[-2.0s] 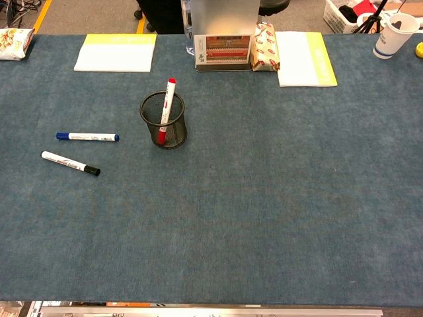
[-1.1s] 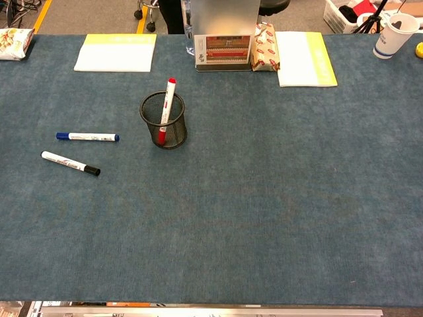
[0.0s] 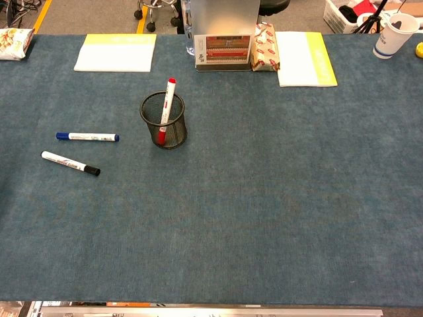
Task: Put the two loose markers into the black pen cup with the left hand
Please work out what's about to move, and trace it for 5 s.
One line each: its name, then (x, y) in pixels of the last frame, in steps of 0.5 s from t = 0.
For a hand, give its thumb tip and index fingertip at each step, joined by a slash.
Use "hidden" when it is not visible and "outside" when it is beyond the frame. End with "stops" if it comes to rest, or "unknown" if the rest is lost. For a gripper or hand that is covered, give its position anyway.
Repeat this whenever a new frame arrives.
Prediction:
white marker with black cap: (71, 163) (71, 163) (71, 163) (71, 163) (71, 163) (71, 163) (71, 163) (71, 163) (70, 164) (67, 162) (70, 146)
left robot hand: outside (21, 163)/(36, 149) (43, 161)/(57, 148) (55, 164)/(68, 146) (57, 173)/(70, 147) (61, 175)/(73, 151) (70, 173)/(79, 154) (71, 169)/(78, 157) (71, 170)/(75, 160) (71, 167)/(73, 158) (74, 151)/(75, 141)

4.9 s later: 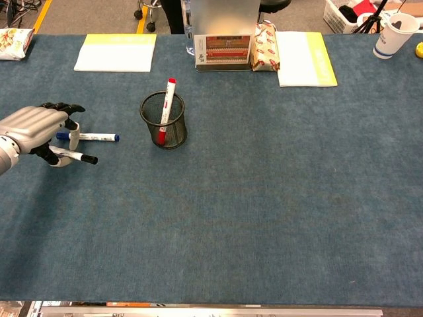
white marker with black cap: (67, 154) (82, 115) (96, 76) (101, 63) (114, 57) (124, 55) (138, 57) (155, 63) (170, 72) (174, 75) (172, 97)
left robot hand: (71, 158)/(73, 149) (87, 120)/(84, 110) (100, 82)/(93, 71) (105, 68)/(97, 57) (120, 62)/(112, 52) (130, 59)/(122, 50) (144, 61)/(136, 53) (161, 67)/(151, 59) (175, 76)/(167, 68) (178, 79)/(171, 70) (168, 73)/(162, 52)

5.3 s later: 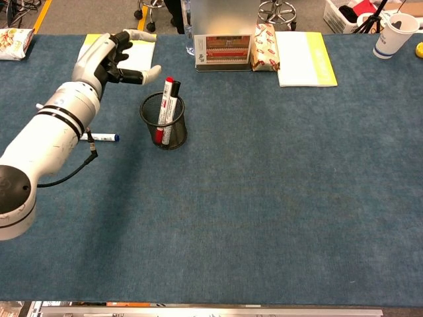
left robot hand: (159, 68)/(155, 38) (132, 73)/(131, 54) (101, 98)/(104, 84) (89, 114)/(93, 100) (88, 129)/(92, 116) (85, 135)/(88, 123) (81, 139)/(83, 129) (79, 139)/(81, 129) (75, 139)/(77, 129) (73, 140)/(74, 132) (70, 142)/(70, 133)

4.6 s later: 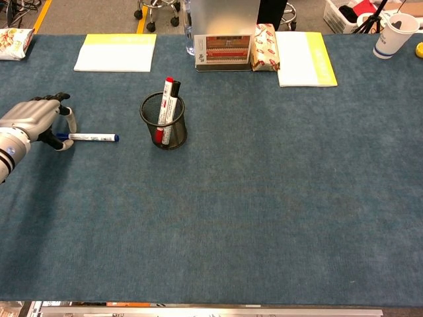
white marker with blue cap: (87, 137) (86, 138) (84, 139) (90, 137) (92, 131) (99, 121) (105, 109) (109, 98) (99, 88) (105, 85) (116, 91)
left robot hand: (73, 141)/(73, 132) (69, 142)/(69, 133) (67, 143)/(67, 135) (72, 141)/(71, 133) (73, 133)/(73, 125) (79, 122)/(81, 112) (84, 109)/(86, 100) (88, 96)/(89, 86) (78, 86)/(80, 75) (83, 83)/(85, 72) (95, 88)/(97, 78)

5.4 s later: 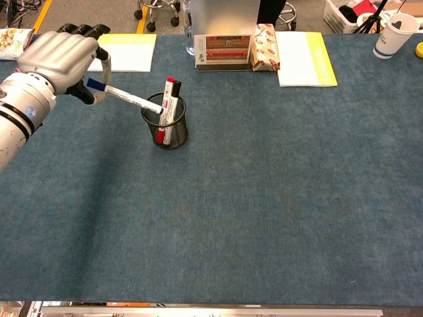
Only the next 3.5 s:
white marker with blue cap: (125, 96) (139, 107) (151, 115) stops
left robot hand: (104, 94)/(106, 83) (118, 101)/(122, 91) (135, 109)/(144, 92) (137, 114)/(163, 57) (123, 102)/(151, 36) (66, 87)/(83, 17) (3, 98)/(8, 58) outside

